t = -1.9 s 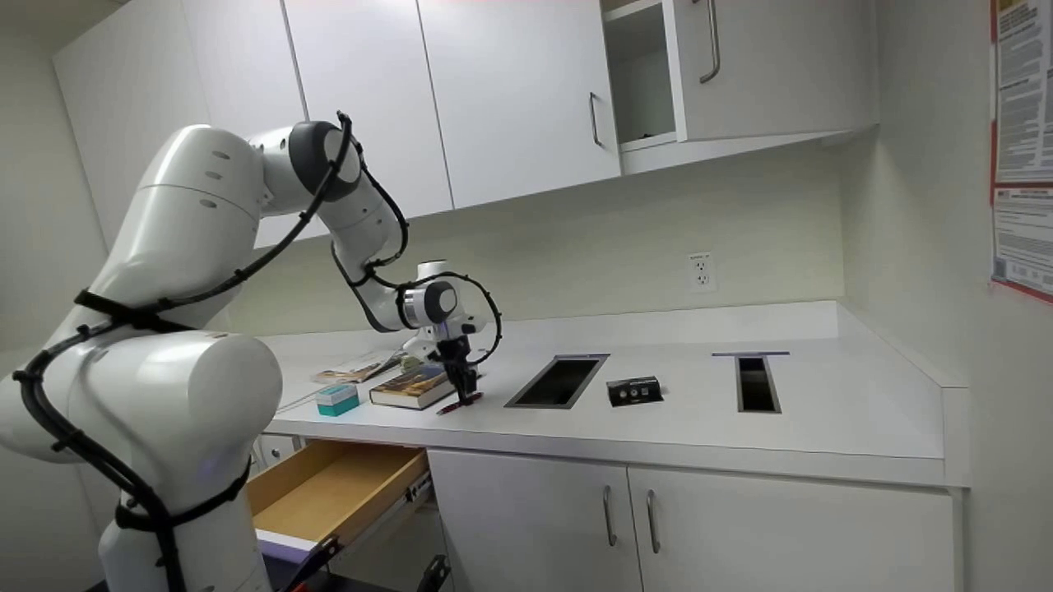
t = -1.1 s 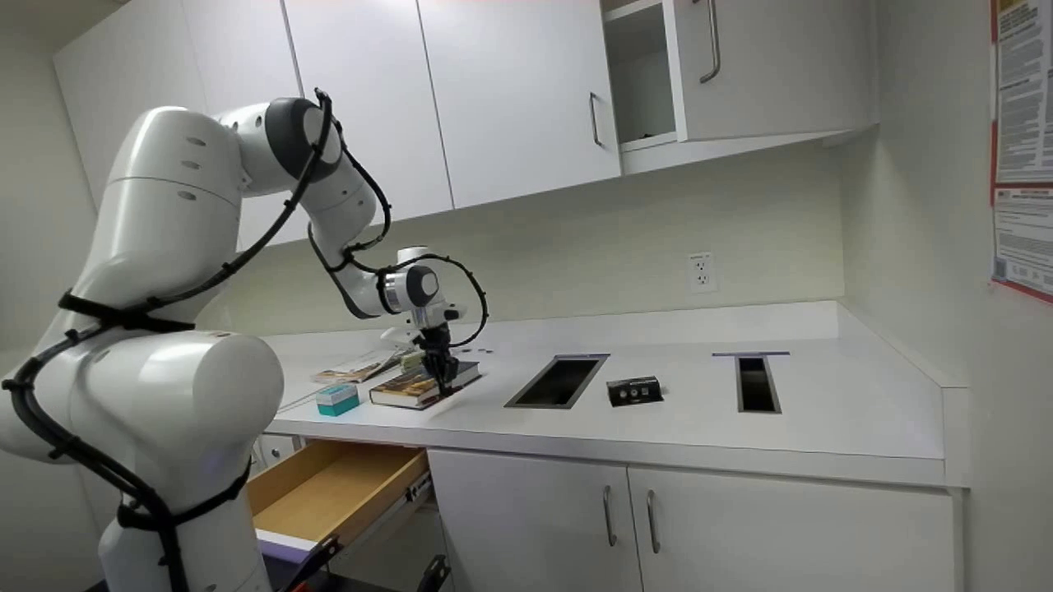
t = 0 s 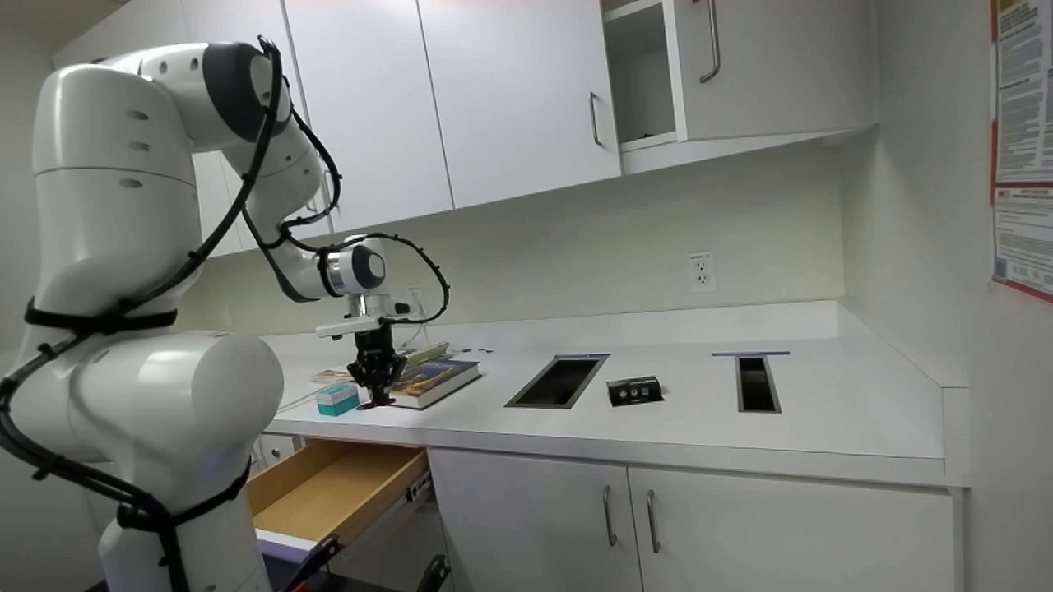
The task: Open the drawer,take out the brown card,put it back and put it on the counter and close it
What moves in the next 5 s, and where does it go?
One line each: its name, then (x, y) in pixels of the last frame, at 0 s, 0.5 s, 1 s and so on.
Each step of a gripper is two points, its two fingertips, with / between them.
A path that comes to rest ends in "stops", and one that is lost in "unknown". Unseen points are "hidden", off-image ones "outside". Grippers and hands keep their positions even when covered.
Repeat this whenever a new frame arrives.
dark red marker pen: (377, 403) (355, 418) (343, 440) (333, 450) (311, 474) (305, 499) (306, 516) (296, 525) stops
gripper: (386, 405)/(380, 406) (364, 418)/(358, 419) (348, 443)/(342, 446) (340, 444)/(334, 447) (309, 474)/(304, 477) (305, 496)/(300, 500) (306, 503)/(296, 510) (302, 466)/(274, 487) (236, 465)/(192, 482) (212, 479)/(162, 497) (212, 482)/(162, 502)

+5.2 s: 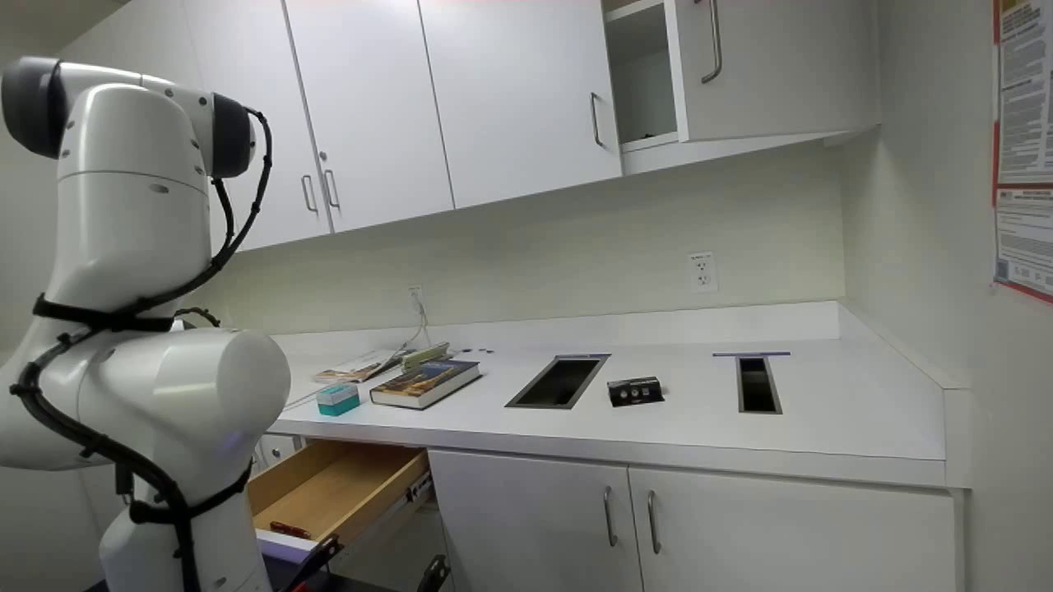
dark red marker pen: (290, 529) (290, 529) (290, 529) (290, 529) (290, 529) (291, 529) (303, 519) (319, 505) hidden hidden hidden
wooden drawer with white front: (331, 503) (331, 503) (331, 503) (331, 503) (331, 503) (331, 502) (337, 498) (348, 488) (362, 479) (373, 469) (375, 467)
gripper: (203, 487)/(153, 511) (214, 493)/(169, 524) (226, 504)/(182, 534) (235, 500)/(194, 530) (235, 509)/(196, 537) (226, 525)/(211, 536) (238, 518)/(227, 526) (278, 491)/(269, 498) (308, 471)/(300, 477) (331, 456)/(324, 461) (334, 450)/(325, 457)

